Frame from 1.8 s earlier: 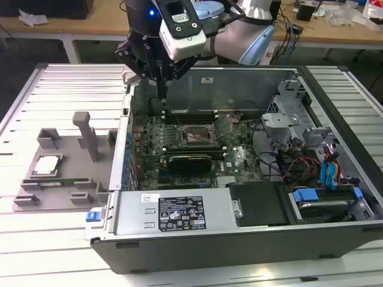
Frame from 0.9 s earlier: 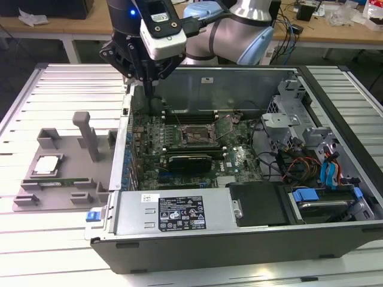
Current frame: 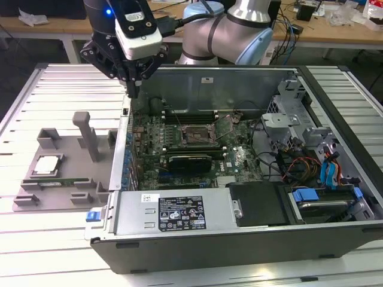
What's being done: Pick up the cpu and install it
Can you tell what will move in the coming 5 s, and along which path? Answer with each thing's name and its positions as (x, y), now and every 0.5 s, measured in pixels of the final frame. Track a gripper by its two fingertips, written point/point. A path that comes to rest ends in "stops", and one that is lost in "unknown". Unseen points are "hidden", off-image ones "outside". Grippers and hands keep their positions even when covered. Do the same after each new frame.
gripper: (135, 110)/(135, 110) (126, 111)/(126, 111) (120, 111)/(120, 111) (115, 111)/(114, 111) (106, 111)/(105, 111) (95, 112)/(95, 112) (86, 112)/(86, 112) (74, 112)/(74, 112) (65, 113)/(65, 113) (58, 113)/(58, 113) (49, 113)/(48, 113)

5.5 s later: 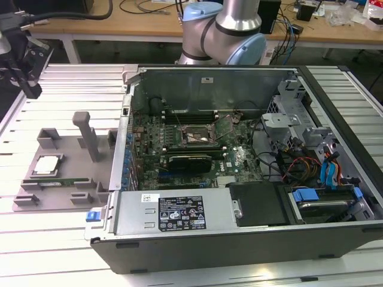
gripper: (40, 113)/(40, 113) (32, 114)/(32, 114) (27, 114)/(27, 114) (22, 114)/(22, 114) (15, 114)/(14, 114) (5, 114)/(5, 114) outside outside outside outside outside

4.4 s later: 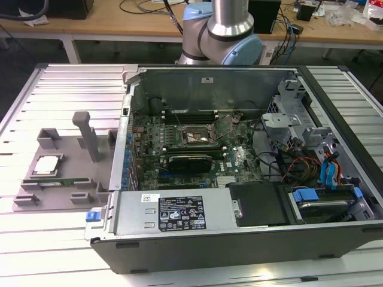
gripper: outside outside outside (2, 116)/(2, 116) (2, 116)/(2, 116) (2, 116)/(2, 116) (5, 116)/outside (15, 115)/outside stops

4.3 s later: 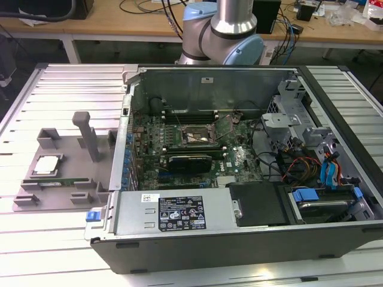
gripper: (16, 115)/outside (16, 115)/outside (17, 116)/outside (18, 117)/outside (19, 118)/outside (19, 119)/outside (20, 120)/outside (21, 121)/outside (22, 123)/outside stops

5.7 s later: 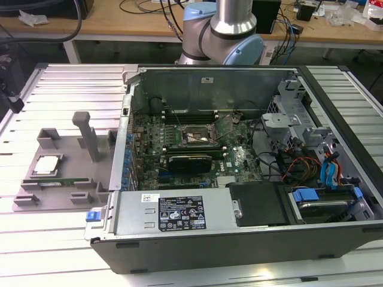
gripper: (25, 127)/outside (26, 128)/outside (26, 129)/outside (27, 130)/outside (27, 131)/outside (28, 132)/(0, 132) (29, 133)/(1, 133) (30, 135)/(3, 134) (31, 136)/(4, 136) (34, 141)/(8, 140) (35, 142)/(9, 142)

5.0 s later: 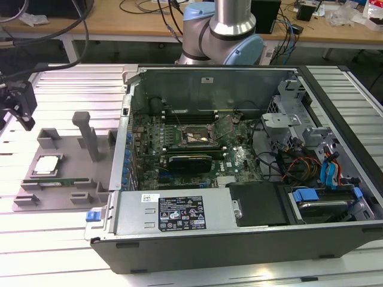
gripper: (35, 142)/(9, 142) (36, 143)/(10, 143) (36, 144)/(10, 143) (37, 144)/(11, 144) (37, 145)/(12, 145) (38, 146)/(13, 146) (39, 147)/(13, 147) (40, 148)/(14, 148) (39, 151)/(14, 151) (40, 153)/(14, 154) (42, 155)/(16, 156)

